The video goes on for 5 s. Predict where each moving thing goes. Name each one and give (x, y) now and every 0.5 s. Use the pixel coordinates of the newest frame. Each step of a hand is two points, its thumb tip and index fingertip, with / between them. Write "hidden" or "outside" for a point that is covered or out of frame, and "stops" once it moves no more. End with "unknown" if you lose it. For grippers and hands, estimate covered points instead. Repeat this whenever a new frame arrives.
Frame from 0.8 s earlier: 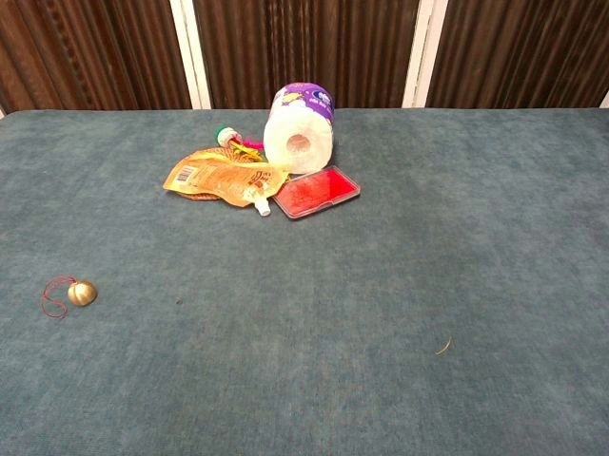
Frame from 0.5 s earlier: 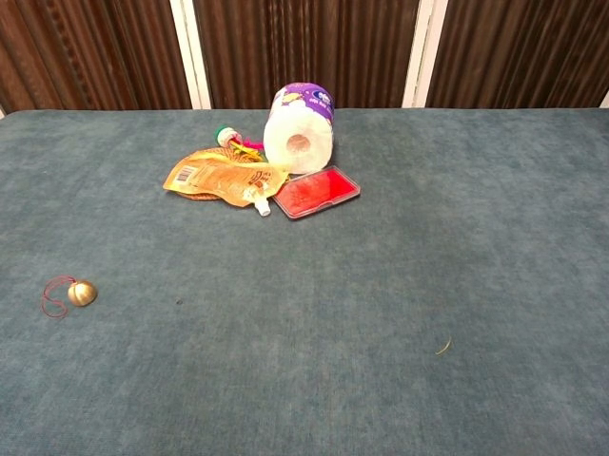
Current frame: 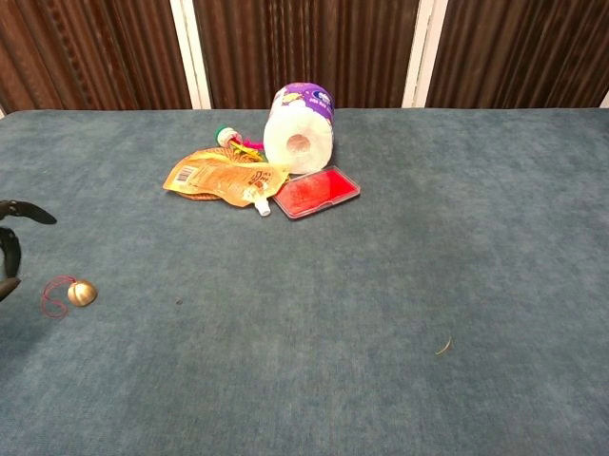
small brass bell with red string: (81, 293) (81, 293) (81, 293) (81, 293) (81, 293) (81, 294) (79, 287) (75, 275) (74, 264) (76, 263) (77, 272)
left robot hand: (19, 280)/(55, 221) (50, 281)/(72, 249) (76, 283)/(85, 272) (78, 287)/(84, 277) (76, 287)/(79, 280) (76, 287)/(76, 282) (73, 279)/(73, 275) (68, 264)/(69, 261) (65, 253)/(66, 250) (68, 252)/(69, 249) (71, 261)/(72, 258)

